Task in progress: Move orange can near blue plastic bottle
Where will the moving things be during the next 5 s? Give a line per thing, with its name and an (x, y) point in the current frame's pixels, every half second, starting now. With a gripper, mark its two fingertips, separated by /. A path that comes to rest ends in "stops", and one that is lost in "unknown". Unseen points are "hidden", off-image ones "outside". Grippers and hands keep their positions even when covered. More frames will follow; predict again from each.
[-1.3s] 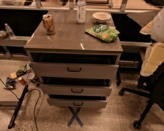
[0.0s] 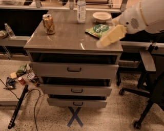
orange can: (49, 25) (49, 25) (49, 25) (49, 25) (49, 25) (49, 25) (49, 25) (49, 25) (49, 24) (48, 24) (53, 22)
robot gripper: (99, 45)/(112, 21) (82, 38)/(99, 21) (71, 39)/(93, 23) (61, 41)/(83, 25) (52, 42)/(73, 28) (45, 40)/(66, 27) (40, 36)/(60, 25) (38, 31)/(57, 21) (41, 29)/(55, 21) (43, 27)/(53, 22) (48, 25)/(56, 21)

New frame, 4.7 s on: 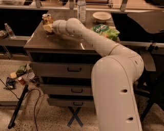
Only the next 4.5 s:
orange can: (48, 24) (56, 21) (68, 20) (74, 20) (76, 18) (78, 17) (80, 17) (81, 18) stops
robot gripper: (44, 27)/(52, 23) (52, 24)/(60, 21) (63, 23)/(72, 20) (69, 23)/(78, 20) (72, 20)/(80, 18) (73, 19)/(82, 17) (72, 20)/(86, 16) (71, 19)/(91, 13) (76, 12)/(95, 4) (76, 4)/(95, 1)

